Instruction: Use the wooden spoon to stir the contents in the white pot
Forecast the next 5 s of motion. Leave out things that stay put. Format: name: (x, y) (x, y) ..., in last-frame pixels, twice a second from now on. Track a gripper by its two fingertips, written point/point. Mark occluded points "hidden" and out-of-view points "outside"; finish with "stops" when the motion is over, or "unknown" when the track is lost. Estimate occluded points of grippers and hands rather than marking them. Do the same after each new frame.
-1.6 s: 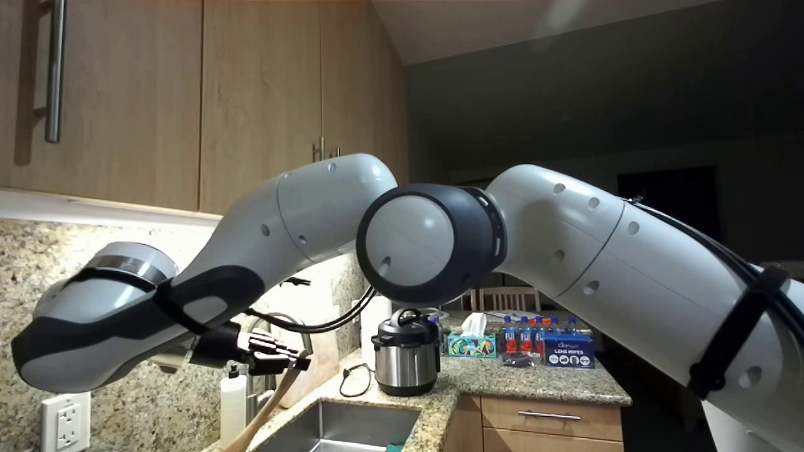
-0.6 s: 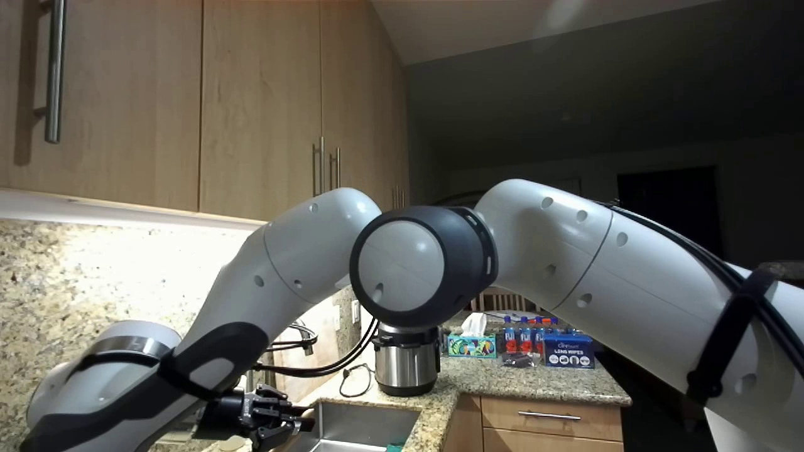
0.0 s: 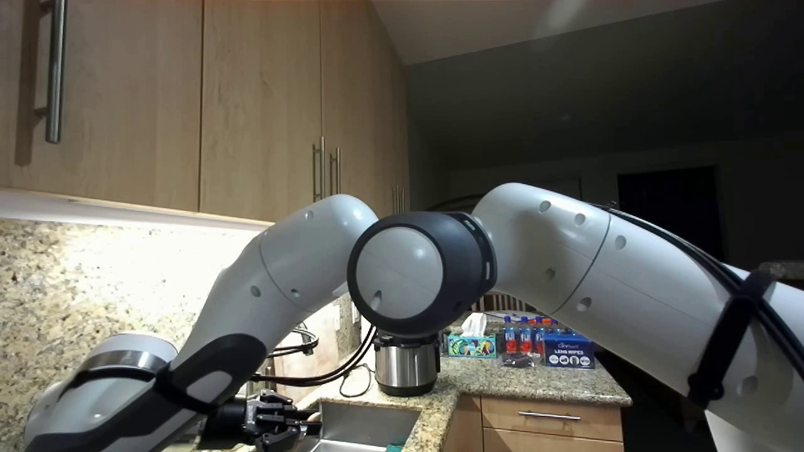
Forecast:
wooden spoon: (289, 448) (302, 444) (308, 442) (301, 446) (298, 448) (316, 447) (332, 445) (336, 446) (325, 449) (317, 449) (313, 448)
gripper: (318, 416)/(320, 426) (341, 398)/(344, 407) (352, 389)/(355, 397) (337, 402)/(340, 411) (320, 425)/(323, 435) (342, 421)/(347, 429) (376, 397)/(381, 404) (372, 400)/(377, 408) (348, 422)/(353, 431) (328, 440)/(334, 450) (339, 416)/(345, 426)

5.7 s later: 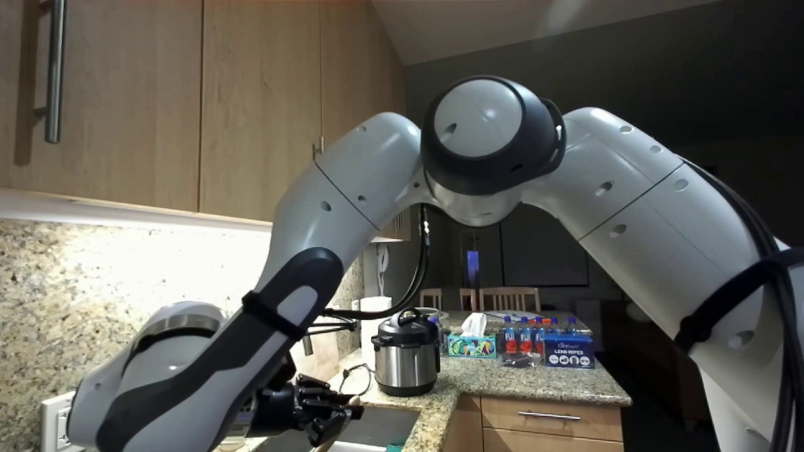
gripper: (355, 400)/(361, 409) (333, 419)/(337, 431) (321, 425)/(326, 437) (344, 407)/(351, 417) (365, 393)/(370, 402) (351, 395)/(356, 405) (333, 408)/(337, 419) (339, 416)/(345, 426) (358, 395)/(364, 403) (360, 388)/(366, 396) (342, 403)/(347, 412)

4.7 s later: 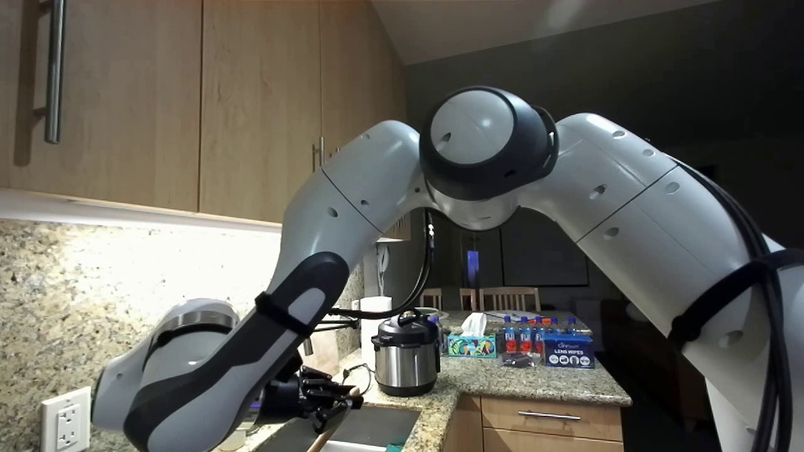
gripper: (355, 391)/(360, 400) (338, 408)/(343, 418) (336, 409)/(342, 417) (355, 391)/(361, 398) (356, 392)/(362, 399) (336, 409)/(341, 418) (329, 418)/(335, 427) (354, 406)/(361, 414) (370, 384)/(377, 391) (360, 390)/(367, 398) (326, 409)/(332, 420)

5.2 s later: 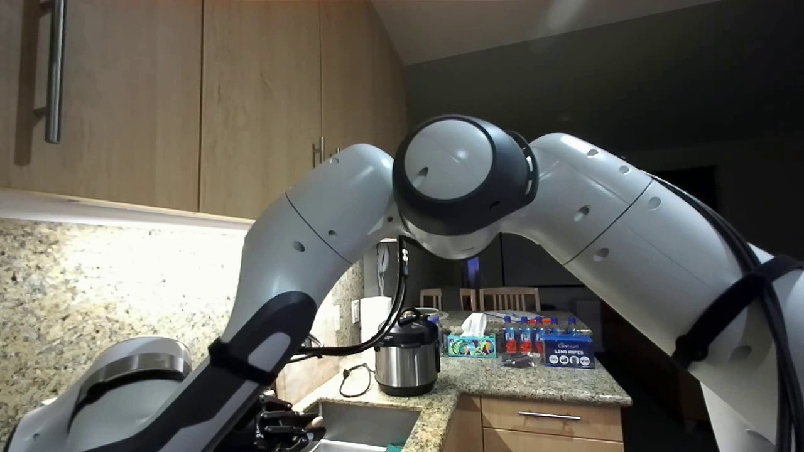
wooden spoon: (297, 448) (305, 448) (298, 448) (290, 447) (283, 447) (298, 447) (335, 444) stops
gripper: (317, 419)/(322, 430) (323, 423)/(330, 434) (340, 395)/(346, 405) (337, 389)/(342, 400) (316, 410)/(322, 422) (322, 409)/(328, 419) (349, 387)/(359, 400) (348, 383)/(371, 411) (335, 384)/(355, 420) (354, 374)/(363, 404) (399, 356)/(396, 378)

